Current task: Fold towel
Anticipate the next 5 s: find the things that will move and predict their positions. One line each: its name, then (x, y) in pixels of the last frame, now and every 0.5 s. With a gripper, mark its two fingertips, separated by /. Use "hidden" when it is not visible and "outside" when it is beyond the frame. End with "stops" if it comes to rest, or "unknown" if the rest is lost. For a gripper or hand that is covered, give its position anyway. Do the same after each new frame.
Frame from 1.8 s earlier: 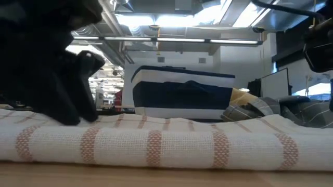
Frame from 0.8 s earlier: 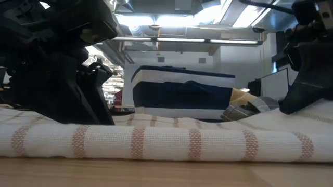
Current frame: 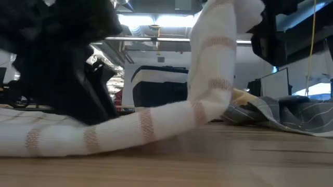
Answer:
white towel with red stripes: (138, 104) (138, 103) (138, 102) (125, 99) (115, 99) (104, 100) (99, 101) (94, 103) (92, 111) (85, 121) (86, 129)
robot's left gripper: (118, 125)/(108, 128) (53, 126)/(38, 129) (101, 131)/(95, 132) (78, 87)/(66, 80) outside (19, 135)/outside (20, 135)/outside (22, 134)/outside (20, 131)/outside outside (34, 52)/(13, 40)
robot's right gripper: (198, 30)/(199, 34) (199, 31)/(200, 34) (157, 20)/(158, 24) (125, 14)/(127, 18) (115, 9)/(117, 12) (77, 37)/(79, 40) (65, 37)/(67, 40) (59, 48)/(61, 51) (48, 58)/(53, 66) (39, 44)/(57, 72) (36, 8)/(60, 40)

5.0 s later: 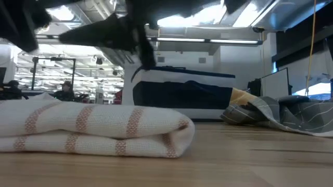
white towel with red stripes: (86, 129) (79, 127) (83, 127) (83, 129) (58, 118) (61, 117) (63, 116) (68, 114) (73, 112) stops
robot's left gripper: (34, 52)/(13, 40) outside (50, 62)/(38, 57) (14, 120)/(7, 122) outside (59, 108)/(51, 109) (70, 119)/(73, 124) (86, 111)/(86, 117) (93, 91)/(93, 96) (97, 60)/(100, 60) (93, 54)/(92, 50)
robot's right gripper: (36, 8)/(60, 40) (131, 131)/(140, 124) (127, 78)/(136, 82) (122, 144)/(132, 135) (123, 89)/(130, 82) (220, 16)/(209, 24) (259, 61)/(246, 61) (248, 59)/(238, 58) (236, 50)/(229, 47) (233, 18)/(229, 19) (304, 47)/(298, 47)

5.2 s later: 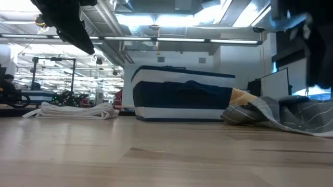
gray checked towel: (284, 115) (283, 116) (283, 114) (284, 105) (284, 96) (287, 90) (296, 95) (298, 99) (296, 110) (294, 121) (293, 128)
robot's left gripper: (94, 53)/(92, 49) (94, 53)/(93, 50) (96, 53)/(95, 49) (105, 42)/(104, 37) (119, 29)/(117, 22) (170, 30)/(170, 24) (200, 11)/(201, 3) (228, 6)/outside outside (239, 88)/(219, 88) (237, 60)/(233, 66)
robot's right gripper: (328, 91)/(314, 88) outside/(331, 136) outside outside outside outside outside outside stops

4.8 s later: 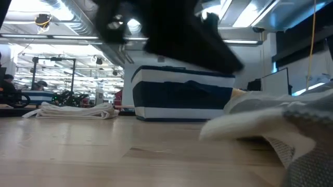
gray checked towel: (292, 128) (294, 129) (295, 131) (276, 92) (263, 100) (260, 102) (260, 102) (260, 101) (263, 94) (240, 95) (181, 115)
robot's left gripper: (238, 70)/(229, 74) (241, 104)/(233, 114) (183, 108)/(182, 109) (139, 13)/(138, 12) (92, 60)/(91, 59) (119, 49)/(116, 47) (166, 117)/(161, 111) (175, 125)/(164, 107) (192, 115)/(191, 114) outside outside
robot's right gripper: outside outside outside (216, 16)/(216, 16) (143, 79)/(146, 79) outside outside outside outside outside outside/(252, 27)

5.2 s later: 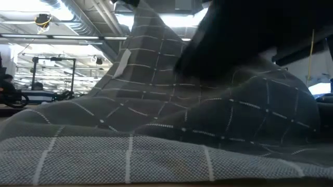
gray checked towel: (177, 118) (161, 117) (199, 114) (229, 113) (229, 114) (226, 110) (245, 60) (255, 58) (222, 56) (199, 59) (191, 59)
robot's left gripper: (141, 8)/(141, 8) (138, 14)/(138, 14) (117, 22)/(117, 22) (117, 31)/(117, 31) (118, 33)/(118, 32) (118, 32)/(118, 32) outside outside outside outside outside
robot's right gripper: (190, 75)/(180, 75) outside/(221, 170) outside/(328, 109) outside (239, 178)/(214, 146) (241, 146)/(240, 145) outside outside outside outside outside

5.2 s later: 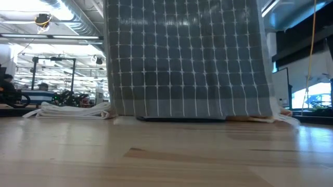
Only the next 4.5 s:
gray checked towel: (188, 58) (182, 61) (177, 62) (169, 73) (166, 82) (166, 84) (166, 94) (166, 94) (166, 99) (166, 119)
robot's left gripper: outside outside outside outside outside outside outside outside outside (55, 38)/(55, 38)
robot's right gripper: outside outside outside outside outside outside outside outside outside (308, 35)/(308, 35)

